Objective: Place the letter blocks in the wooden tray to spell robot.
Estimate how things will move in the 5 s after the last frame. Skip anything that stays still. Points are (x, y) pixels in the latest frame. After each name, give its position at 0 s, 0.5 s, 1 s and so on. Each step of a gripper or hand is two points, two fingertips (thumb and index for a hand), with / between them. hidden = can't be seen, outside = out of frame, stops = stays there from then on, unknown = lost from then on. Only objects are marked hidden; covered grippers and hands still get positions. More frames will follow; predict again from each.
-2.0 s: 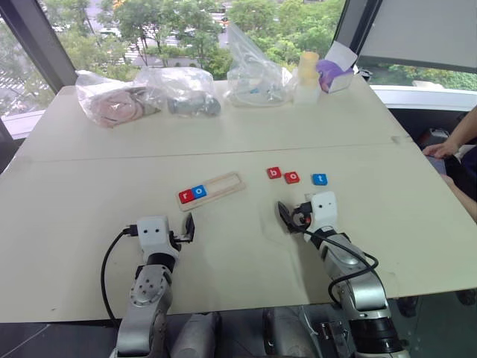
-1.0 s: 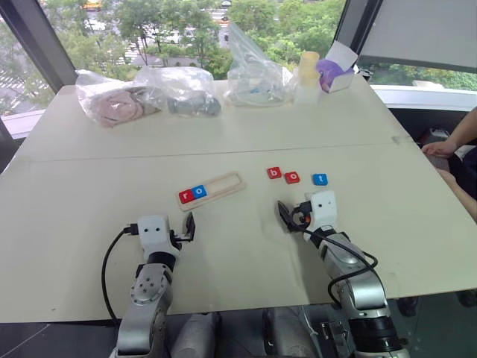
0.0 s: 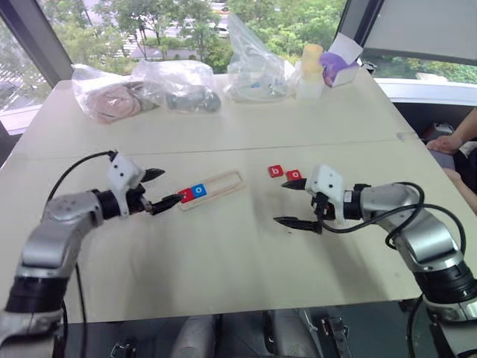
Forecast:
wooden tray: (211, 191) (211, 190) (211, 189) (212, 189) (217, 190) (224, 199) (232, 215) (240, 230) (237, 231) (234, 231) (233, 231)
red letter r block: (186, 196) (186, 195) (187, 194) (187, 193) (191, 193) (197, 202) (204, 216) (211, 230) (208, 230) (205, 230) (204, 230)
blue letter o block: (199, 192) (199, 190) (199, 189) (200, 189) (205, 189) (213, 198) (221, 213) (228, 227) (226, 228) (222, 228) (221, 228)
left gripper: (165, 171)/(184, 195) (168, 183)/(177, 210) (176, 185)/(182, 211) (185, 182)/(192, 207) (191, 182)/(198, 207) (198, 191)/(202, 217) (205, 203)/(208, 233) (212, 214)/(214, 249) (200, 214)/(204, 247) (185, 211)/(192, 244) (176, 204)/(186, 237)
right gripper: (281, 186)/(273, 219) (267, 189)/(265, 226) (264, 191)/(261, 229) (268, 192)/(261, 230) (271, 192)/(263, 230) (272, 190)/(264, 228) (272, 188)/(265, 226) (273, 186)/(265, 225) (273, 176)/(260, 203) (273, 166)/(256, 183) (276, 165)/(262, 172)
hand on the left: (434, 149)/(426, 146) (436, 149)/(428, 146) (436, 149)/(429, 146) (435, 149)/(428, 146) (436, 150)/(429, 147) (436, 150)/(429, 147) (434, 149)/(427, 146) (433, 148)/(426, 146) (430, 147)/(422, 144) (425, 145)/(417, 142) (424, 144)/(415, 141)
hand on the right: (445, 169)/(443, 170) (447, 169)/(445, 169) (448, 168)/(446, 168) (446, 167)/(443, 167) (446, 168)/(443, 168) (445, 168)/(443, 168) (444, 167)/(442, 167) (443, 166)/(441, 166) (440, 165)/(438, 165) (436, 163)/(433, 163) (435, 162)/(432, 162)

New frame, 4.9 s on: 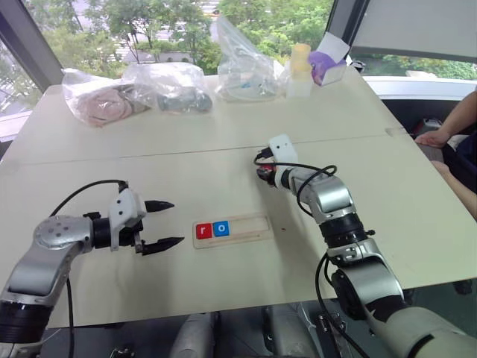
wooden tray: (233, 231) (235, 231) (236, 231) (236, 231) (236, 231) (236, 231) (236, 231) (236, 231) (237, 239) (238, 243) (237, 243)
blue letter o block: (221, 228) (224, 228) (225, 228) (225, 228) (225, 228) (225, 228) (225, 228) (225, 228) (227, 234) stops
red letter b block: (268, 169) (294, 178) (301, 205) (300, 221) (300, 222) (289, 215) (248, 227) (243, 226) (244, 233) stops
left gripper: (175, 205)/(185, 238) (179, 201)/(189, 234) (184, 197)/(194, 230) (188, 195)/(198, 228) (190, 194)/(199, 227) (190, 194)/(200, 227) (192, 198)/(200, 232) (193, 200)/(201, 235) (192, 199)/(202, 234) stops
right gripper: (271, 163)/(256, 170) (296, 173)/(282, 181) (304, 199)/(290, 205) (306, 207)/(293, 227) (302, 205)/(297, 234) (287, 204)/(286, 226) (247, 219)/(247, 236) (242, 217)/(242, 235) (238, 212)/(239, 243) (240, 194)/(238, 227) (250, 200)/(250, 233)
hand on the left: (423, 143)/(414, 141) (428, 146)/(420, 144) (430, 147)/(421, 145) (429, 147)/(421, 145) (431, 147)/(422, 145) (431, 147)/(422, 145) (432, 148)/(424, 145) (431, 147)/(423, 145) stops

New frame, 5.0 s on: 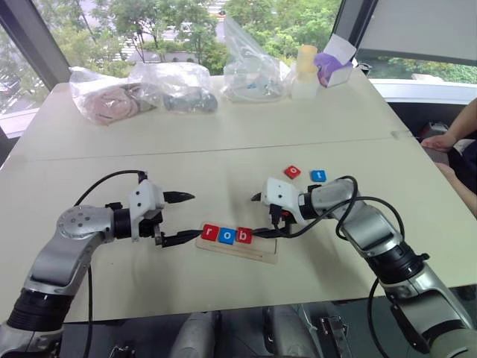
red letter o block: (293, 172) (293, 172) (293, 172) (293, 172) (293, 172) (293, 172) (291, 173) (302, 192) (307, 197) stops
left gripper: (195, 197)/(203, 231) (195, 197)/(204, 231) (195, 196)/(205, 230) (195, 196)/(205, 230) (197, 193)/(207, 227) (197, 192)/(207, 225) (199, 193)/(209, 226) (202, 196)/(211, 228) (203, 194)/(213, 226) stops
right gripper: (250, 200)/(250, 233) (251, 192)/(246, 223) (248, 195)/(243, 228) (245, 198)/(241, 230) (284, 173)/(272, 189) (297, 163)/(280, 175) (295, 167)/(282, 175) (319, 206)/(295, 217) (323, 198)/(300, 213) (316, 186)/(299, 205) (310, 186)/(297, 208)

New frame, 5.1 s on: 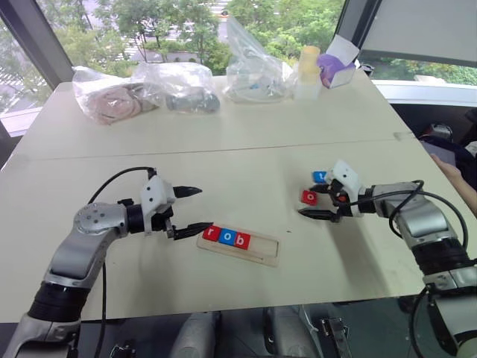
red letter o block: (309, 198) (303, 202) (274, 233) (264, 241) (258, 244) (259, 241) (258, 237) stops
left gripper: (203, 191)/(214, 223) (203, 189)/(213, 222) (204, 191)/(215, 224) (206, 204)/(214, 239) (206, 203)/(213, 238) (206, 202)/(213, 237) (206, 201)/(213, 236) (206, 199)/(214, 234) (206, 198)/(215, 232) (209, 198)/(217, 232) (209, 196)/(218, 230)
right gripper: (309, 189)/(297, 211) (306, 196)/(300, 209) (275, 226)/(271, 243) (265, 233)/(262, 250) (259, 236)/(255, 253) (259, 229)/(254, 253) (262, 215)/(255, 247) (270, 199)/(261, 230) (278, 183)/(266, 213) (325, 170)/(301, 177) (327, 175)/(313, 180)
hand on the left: outside outside (448, 113)/(422, 128) (435, 151)/(426, 149) (443, 157)/(425, 149) (439, 159)/(424, 149) (439, 161)/(425, 149) (437, 157)/(424, 149) (435, 152)/(423, 148) (434, 154)/(423, 147) (437, 155)/(426, 149)
hand on the right: (434, 155)/(431, 154) (443, 169)/(440, 169) (443, 168)/(440, 167) (447, 174)/(444, 174) (445, 172)/(442, 172) (443, 169)/(439, 167) (440, 165)/(436, 162) (442, 168)/(438, 166) (444, 171)/(441, 171) (443, 170)/(440, 170) (448, 173)/(445, 173)

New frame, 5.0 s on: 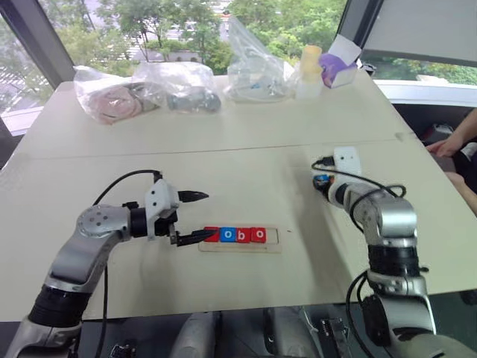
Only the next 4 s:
blue letter t block: (322, 180) (312, 227) (314, 230) (312, 230) (301, 230) (278, 235) (275, 235) (272, 235) (270, 235)
right gripper: (327, 175)/(313, 180) (317, 222)/(303, 227) (322, 207)/(306, 233) (312, 217)/(313, 249) (303, 222)/(303, 239) (280, 227)/(279, 244) (277, 227)/(275, 244) (274, 226)/(272, 243) (272, 226)/(270, 245)

